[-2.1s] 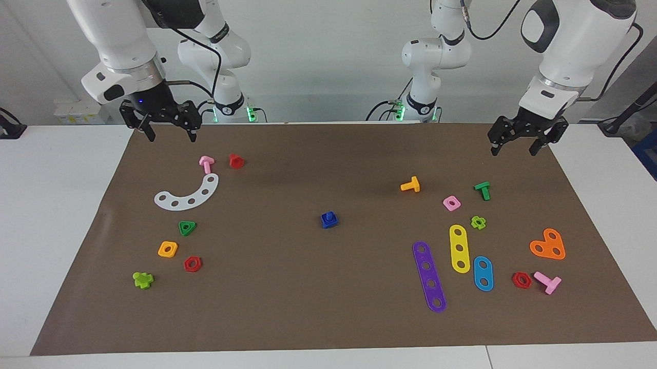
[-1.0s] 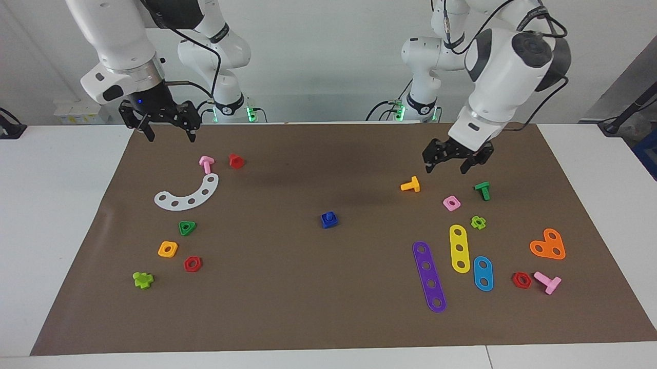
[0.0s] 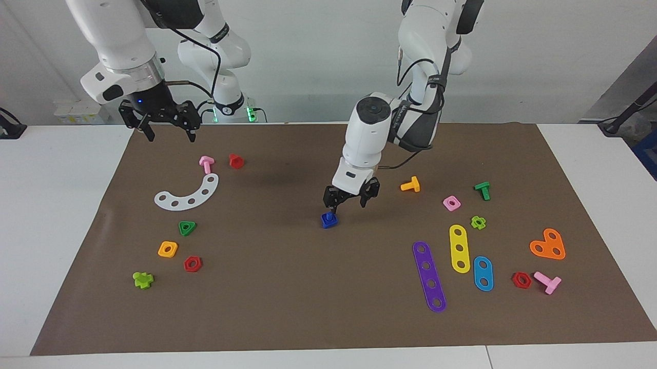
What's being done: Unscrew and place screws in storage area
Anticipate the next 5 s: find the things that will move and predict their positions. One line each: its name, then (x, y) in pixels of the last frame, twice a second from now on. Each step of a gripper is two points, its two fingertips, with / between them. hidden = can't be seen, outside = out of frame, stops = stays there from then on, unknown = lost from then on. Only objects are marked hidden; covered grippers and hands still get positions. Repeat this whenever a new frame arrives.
blue square nut: (328, 218) (328, 218) (328, 218) (330, 218) (332, 217) (334, 217) (349, 217) (397, 227) (426, 226) (419, 223) (418, 222)
robot's left gripper: (333, 213)/(360, 206) (323, 225)/(347, 221) (318, 222)/(339, 219) (321, 222)/(338, 220) (324, 223)/(337, 221) (323, 222)/(337, 220) (341, 223)/(355, 219) (397, 231)/(412, 228) (418, 228)/(432, 229) (411, 221)/(433, 223) (447, 204)/(475, 206)
robot's right gripper: (153, 138)/(191, 139) (152, 138)/(190, 139) (152, 138)/(189, 139) (152, 138)/(190, 139) (152, 138)/(189, 139) (151, 138)/(189, 139) (165, 144)/(203, 144) (227, 168)/(261, 168) (283, 203)/(314, 202) (299, 219)/(327, 219) (318, 226)/(341, 224)

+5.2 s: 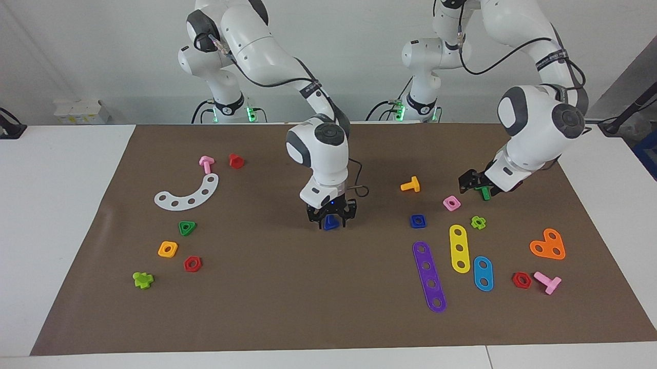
blue triangle-head screw: (331, 221) (330, 221) (327, 222) (297, 223) (239, 225) (221, 227) stops
robot's left gripper: (462, 192)/(491, 194) (485, 161)/(517, 163) (498, 145)/(533, 147) (503, 150)/(539, 152) (502, 155)/(538, 157) (501, 155)/(536, 156) (501, 155)/(536, 156) (502, 156)/(537, 157) (505, 159)/(541, 160) stops
robot's right gripper: (321, 227)/(342, 226) (322, 227)/(338, 226) (327, 225)/(332, 225) (299, 224)/(305, 225) (235, 228)/(242, 228) (217, 230)/(224, 231) (199, 223)/(227, 227) (165, 185)/(199, 190) (157, 153)/(193, 156) (153, 149)/(191, 151) (150, 143)/(187, 145)

